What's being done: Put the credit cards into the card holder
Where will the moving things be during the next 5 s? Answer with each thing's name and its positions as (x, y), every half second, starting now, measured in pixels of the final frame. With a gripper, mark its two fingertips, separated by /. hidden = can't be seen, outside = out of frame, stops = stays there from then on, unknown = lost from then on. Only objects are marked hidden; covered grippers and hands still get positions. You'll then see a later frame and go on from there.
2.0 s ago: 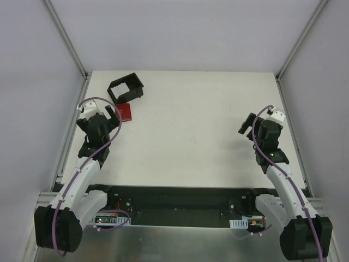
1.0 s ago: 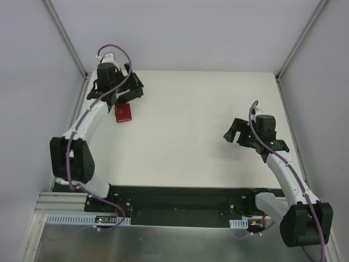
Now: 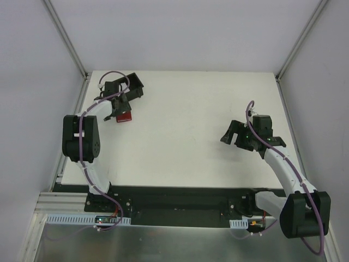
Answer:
red card holder: (124, 112) (124, 112) (128, 110) (141, 120) (161, 137) (174, 143) (176, 149) stops
robot's left gripper: (111, 117)/(127, 110) (117, 120)/(128, 114) (124, 118)/(125, 117) (133, 126)/(134, 126) (157, 134)/(157, 134) (173, 151)/(174, 152) (166, 151)/(178, 158) (160, 148)/(173, 152) (164, 150)/(175, 153) (168, 150)/(176, 152) (158, 146)/(168, 145)
robot's right gripper: (222, 140)/(237, 144) (221, 140)/(236, 145) (221, 140)/(236, 145) (219, 140)/(234, 145) (206, 141)/(220, 145) (212, 150)/(225, 160) (214, 150)/(227, 158) (192, 145)/(202, 147) (185, 147)/(193, 150) (179, 145)/(182, 148) (181, 147)/(181, 147)

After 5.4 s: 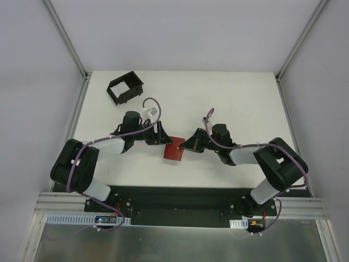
red card holder: (174, 148) (175, 150) (176, 159) (176, 161) (175, 162) (172, 163) (170, 164) (171, 165) (173, 159) stops
robot's left gripper: (166, 141)/(173, 141) (171, 144)/(171, 144) (175, 154)/(175, 154) (177, 155)/(177, 156) (176, 157)/(176, 157) (174, 158)/(175, 158) (172, 157)/(173, 157) (171, 157)/(172, 157) (171, 153)/(171, 153) stops
robot's right gripper: (180, 145)/(180, 145) (181, 147)/(181, 147) (187, 153)/(193, 152) (181, 163)/(186, 161) (179, 165)/(182, 164) (177, 167)/(178, 167) (174, 169)/(174, 169) (174, 171)/(174, 171) (181, 187)/(182, 186) (177, 157)/(179, 157) (183, 166)/(185, 165)

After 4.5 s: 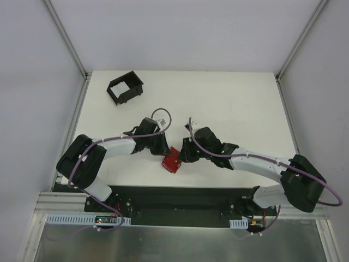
black tray with white card stack: (125, 88) (125, 88) (125, 88) (125, 88) (125, 88) (125, 88) (126, 89) (135, 95) (154, 108) (165, 115) (172, 118)
robot's left gripper: (169, 154)/(170, 154) (170, 154)/(170, 154) (161, 153)/(169, 152) (142, 127)/(158, 124) (129, 83)/(146, 84) (135, 83)/(150, 85) (140, 85)/(154, 87) (150, 92)/(162, 93) (169, 109)/(181, 109) (191, 125)/(204, 125) (189, 114)/(204, 114)
robot's right gripper: (177, 158)/(179, 157) (183, 165)/(185, 165) (185, 166)/(187, 166) (186, 161)/(191, 160) (190, 156)/(197, 155) (192, 158)/(199, 157) (192, 159)/(199, 158) (193, 159)/(200, 159) (204, 158)/(213, 159) (213, 157)/(224, 161) (212, 153)/(224, 157)

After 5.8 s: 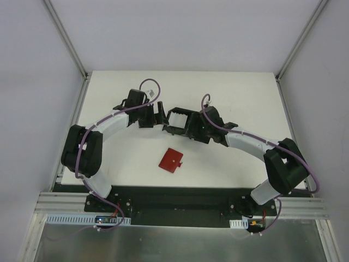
robot's left gripper: (154, 126)/(169, 123) (161, 134)/(174, 132) (155, 119)/(169, 117) (157, 125)/(171, 121) (155, 130)/(169, 127) (160, 136)/(174, 134) (155, 128)/(170, 127) (144, 152)/(155, 150) (143, 149)/(158, 146) (147, 136)/(157, 133) (152, 131)/(162, 127)
robot's right gripper: (183, 133)/(194, 138) (187, 127)/(199, 131) (187, 128)/(198, 132) (182, 133)/(194, 137) (178, 139)/(190, 143) (183, 131)/(195, 135) (187, 131)/(199, 135) (173, 156)/(181, 156) (169, 133)/(183, 133) (174, 129)/(188, 128) (173, 126)/(187, 126)

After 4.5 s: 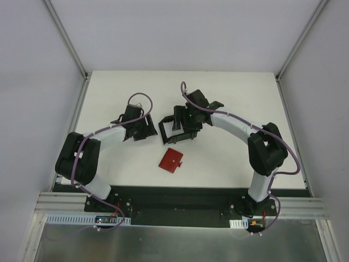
dark credit card: hidden hidden hidden hidden hidden hidden hidden hidden (188, 124) (187, 125) (184, 137)
robot's left gripper: (147, 136)/(157, 133) (152, 131)/(162, 127) (154, 133)/(164, 129) (156, 135)/(164, 131) (158, 135)/(165, 132) (158, 135)/(165, 132) (158, 136)/(165, 132) (158, 136)/(166, 132) (158, 137)/(167, 133) (151, 141)/(162, 137) (146, 149)/(157, 145)
robot's right gripper: (174, 129)/(188, 129) (173, 126)/(187, 126) (171, 127)/(186, 128) (170, 128)/(185, 129) (173, 128)/(185, 129) (174, 127)/(185, 128) (180, 127)/(185, 127) (183, 126)/(184, 126) (188, 123)/(188, 123) (192, 116)/(192, 116) (179, 148)/(179, 148)

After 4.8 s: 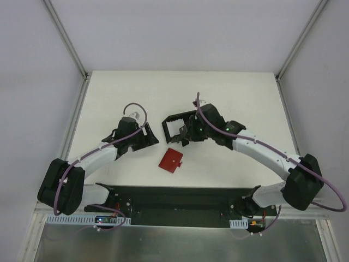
red card holder: (171, 160) (171, 160) (171, 160) (171, 160) (168, 159) (166, 159) (165, 159) (165, 159) (163, 161) (162, 165) (162, 167)
dark credit card: (183, 132) (185, 148) (186, 162) (187, 163) (179, 160) (172, 161) (169, 161) (170, 161) (173, 160) (177, 157) (179, 160)
robot's left gripper: (147, 145)/(158, 141) (146, 153)/(158, 149) (151, 156)/(163, 154) (153, 157)/(165, 156) (153, 160)/(164, 159) (154, 154)/(166, 153) (154, 154)/(166, 153) (157, 154)/(159, 153) (154, 156)/(154, 156) (147, 165)/(147, 165) (146, 166)/(147, 166)
robot's right gripper: (185, 136)/(185, 136) (181, 158)/(181, 158) (187, 163)/(187, 163) (188, 163)/(188, 163) (179, 161)/(179, 161) (172, 160)/(172, 160) (168, 162)/(168, 162) (168, 162)/(168, 162) (173, 156)/(173, 156) (178, 157)/(178, 157) (182, 161)/(182, 161)

